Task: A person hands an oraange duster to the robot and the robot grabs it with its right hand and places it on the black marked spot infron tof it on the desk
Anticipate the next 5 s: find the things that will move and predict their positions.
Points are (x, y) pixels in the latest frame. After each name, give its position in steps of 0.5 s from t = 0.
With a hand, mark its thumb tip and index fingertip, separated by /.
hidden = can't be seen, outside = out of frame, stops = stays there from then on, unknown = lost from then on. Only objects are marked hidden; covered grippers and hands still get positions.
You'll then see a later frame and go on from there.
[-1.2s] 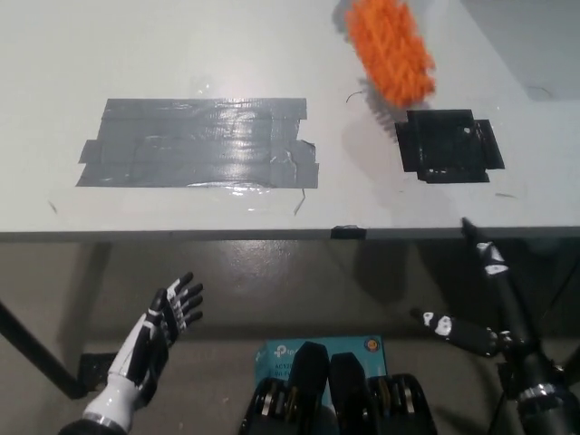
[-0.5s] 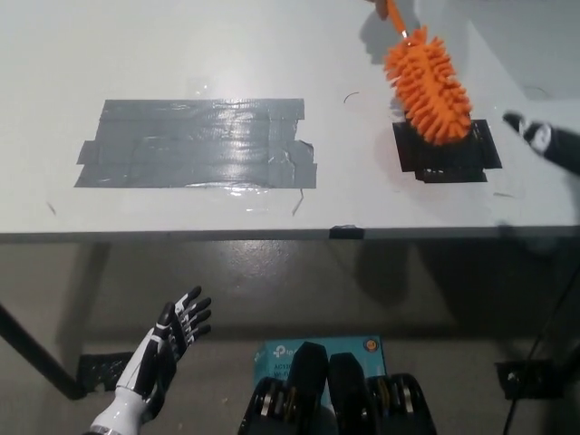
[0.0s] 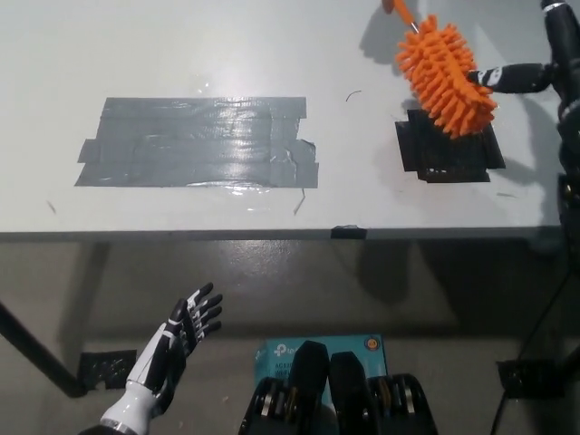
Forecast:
orange duster: (443, 70) (456, 73) (464, 80) (475, 67) (487, 41) (508, 37) (494, 71) (452, 128) (446, 143) stops
left robot hand: (181, 301)/(211, 285) (186, 300)/(215, 283) (188, 300)/(216, 284) (188, 299)/(215, 283) (188, 297)/(215, 281) (186, 295)/(212, 279) (185, 290)/(210, 272) (186, 285)/(207, 266) (193, 283)/(206, 261) (192, 277)/(206, 256) (193, 279)/(207, 261)
right robot hand: (469, 76)/(542, 0) (439, 95)/(485, 24) (446, 113)/(473, 57) (464, 101)/(481, 54) (474, 75)/(494, 32) (493, 62)/(516, 24) (480, 99)/(503, 60) (439, 149)/(462, 106) (416, 141)/(441, 70) (414, 94)/(460, 4) (429, 160)/(486, 59)
human hand: (403, 0)/(388, 11) (413, 6)/(399, 19) (423, 14)/(413, 29) outside outside outside outside outside outside outside outside

